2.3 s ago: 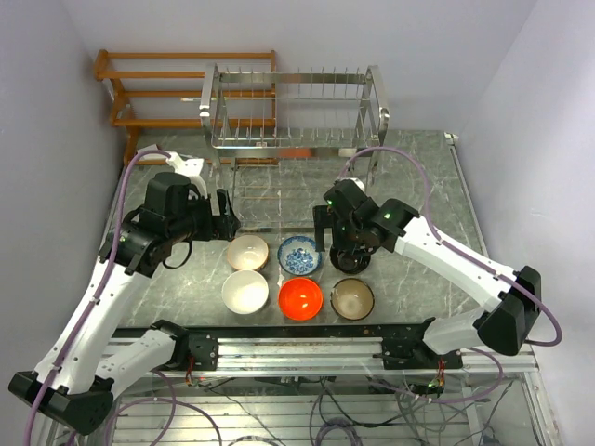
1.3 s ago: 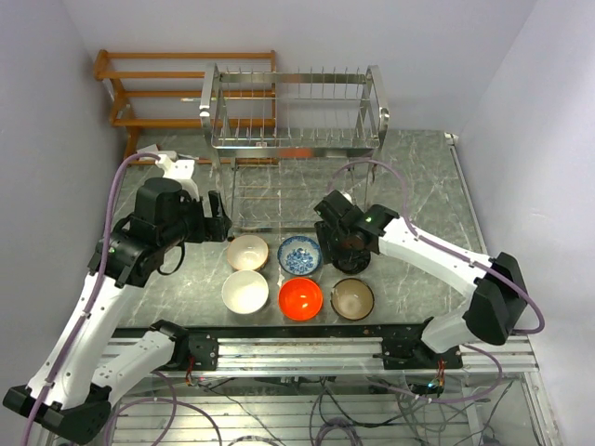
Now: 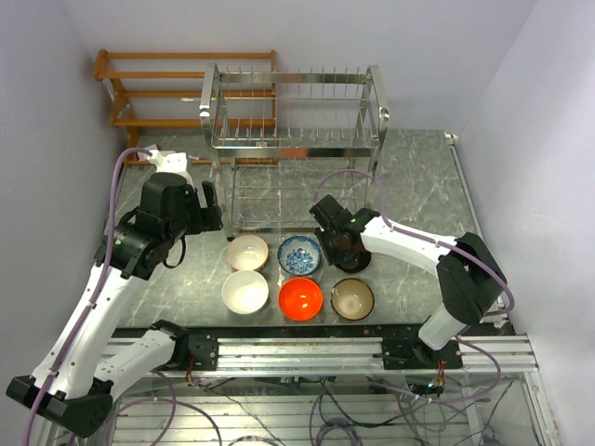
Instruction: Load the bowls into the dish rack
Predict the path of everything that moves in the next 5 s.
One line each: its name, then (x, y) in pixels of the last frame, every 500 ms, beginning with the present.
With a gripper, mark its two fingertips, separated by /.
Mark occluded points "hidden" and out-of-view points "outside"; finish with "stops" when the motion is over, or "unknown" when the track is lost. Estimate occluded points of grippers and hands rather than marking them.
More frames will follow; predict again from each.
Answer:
tan bowl with black interior: (351, 256) (353, 252) (345, 232) (316, 221) (284, 213) (266, 207) (255, 198) (252, 195) (253, 197) stops
left gripper: (222, 215)/(214, 187) (220, 214)/(211, 187) (219, 215)/(210, 188) (217, 216)/(208, 188) (215, 217)/(206, 188) (213, 220)/(206, 189) (211, 222)/(204, 191) stops
right gripper: (331, 265)/(336, 259) (332, 260)/(335, 256) (326, 232)/(328, 229) (303, 219)/(305, 216) (277, 209)/(279, 206) (263, 200)/(265, 196) (255, 189)/(257, 185) (254, 185)/(256, 181) (256, 187)/(258, 184) (258, 196)/(257, 188) (259, 200)/(256, 187)

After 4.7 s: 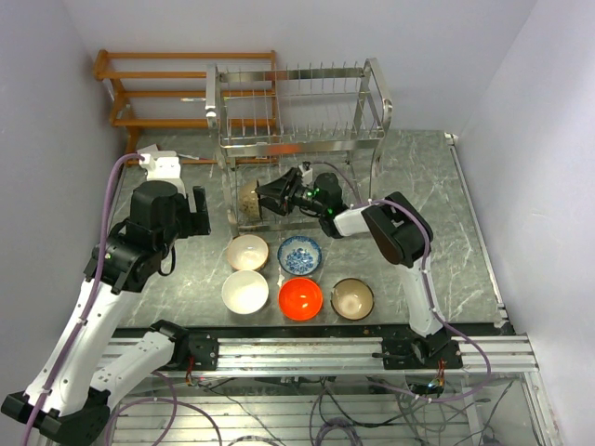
blue and white floral bowl: (299, 256) (299, 256) (299, 256) (299, 256) (301, 256) (301, 255) (303, 255) (304, 251) (292, 240) (280, 225) (271, 206)
left gripper: (210, 221)/(205, 190) (207, 222)/(202, 190) (206, 223)/(200, 191) (207, 225)/(200, 193) (204, 227)/(198, 196) (203, 228)/(196, 196) (202, 228)/(194, 196) (198, 230)/(191, 198) (199, 228)/(192, 195) (200, 220)/(193, 188) (199, 214)/(192, 181)
right gripper: (258, 202)/(256, 190) (260, 199)/(257, 185) (277, 223)/(282, 206) (287, 256)/(290, 235) (283, 272)/(289, 251) (281, 272)/(288, 257) (282, 268)/(285, 263) (284, 259)/(286, 256) (277, 239)/(280, 236) (276, 217)/(278, 213) (270, 198)/(272, 194)

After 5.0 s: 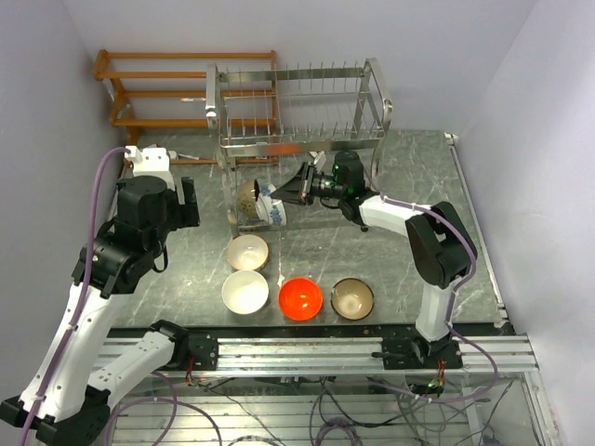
blue and white floral bowl: (271, 205) (274, 194) (271, 174) (268, 170) (264, 166) (261, 165) stops
right gripper: (270, 197)/(271, 193) (275, 184)/(277, 180) (275, 163)/(277, 160) (273, 160)/(275, 156) (270, 156)/(272, 153) (268, 156)/(269, 152) (267, 160)/(265, 154) (266, 164)/(263, 155) (265, 164)/(266, 151) (272, 165)/(273, 150) (265, 189)/(270, 173)

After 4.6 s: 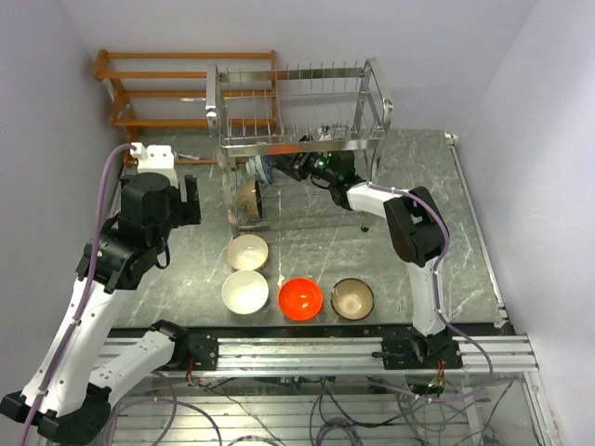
orange bowl: (300, 298) (300, 298) (300, 298) (300, 298) (300, 298) (300, 298) (301, 286) (297, 265) (284, 238) (277, 220) (276, 191)
left gripper: (201, 211)/(196, 179) (200, 214)/(195, 183) (200, 218)/(195, 186) (200, 223)/(196, 191) (198, 227)/(192, 195) (196, 230)/(190, 198) (194, 234)/(187, 201) (192, 235)/(184, 201) (190, 228)/(181, 193) (192, 214)/(184, 180) (198, 207)/(191, 175)
right gripper: (273, 166)/(274, 150) (262, 198)/(268, 182) (261, 238)/(268, 221) (276, 291)/(282, 269) (282, 320)/(287, 298) (284, 319)/(291, 302) (283, 301)/(287, 292) (279, 273)/(282, 268) (273, 237)/(276, 233) (273, 214)/(275, 210) (274, 183)/(276, 180)

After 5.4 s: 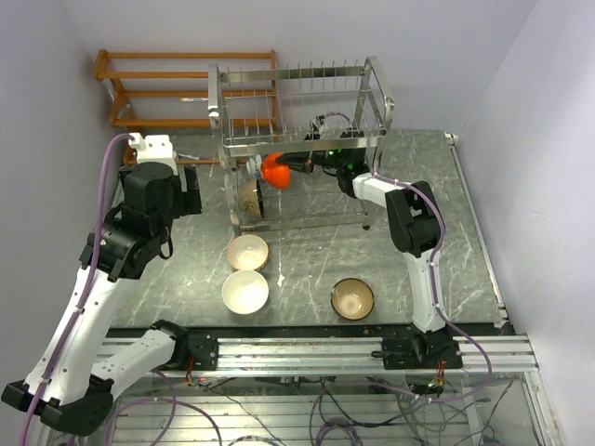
orange bowl: (275, 170) (278, 167) (280, 164) (283, 161) (283, 160) (284, 160) (285, 165) (286, 165) stops
left gripper: (202, 202)/(195, 171) (204, 200)/(199, 170) (207, 199)/(203, 169) (209, 198)/(207, 168) (209, 198)/(207, 168) (209, 198)/(207, 168) (209, 198)/(207, 168) (208, 199)/(205, 168) (207, 200)/(205, 169) stops
right gripper: (275, 162)/(277, 158) (279, 159)/(281, 155) (283, 156)/(284, 152) (286, 153)/(288, 150) (287, 152)/(288, 149) (287, 153)/(289, 149) (287, 158)/(285, 153) (294, 166)/(285, 155) (295, 169)/(284, 157) (297, 164)/(285, 149) (300, 158)/(285, 142)

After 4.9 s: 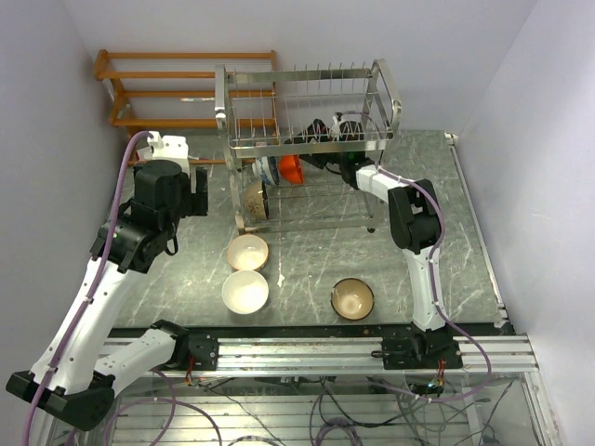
left gripper: (208, 203)/(206, 173) (209, 204)/(208, 174) (210, 206)/(209, 175) (209, 209)/(208, 178) (208, 211)/(206, 180) (206, 212)/(205, 181) (206, 213)/(205, 182) (208, 215)/(206, 184) (211, 216)/(208, 186) stops
right gripper: (299, 158)/(284, 142) (305, 160)/(291, 143) (310, 161)/(297, 143) (312, 171)/(294, 157) (307, 183)/(288, 171) (299, 201)/(280, 194) (292, 212)/(278, 208) (291, 240)/(274, 239) (304, 263)/(289, 273) (325, 288)/(311, 303) (333, 303)/(320, 323)

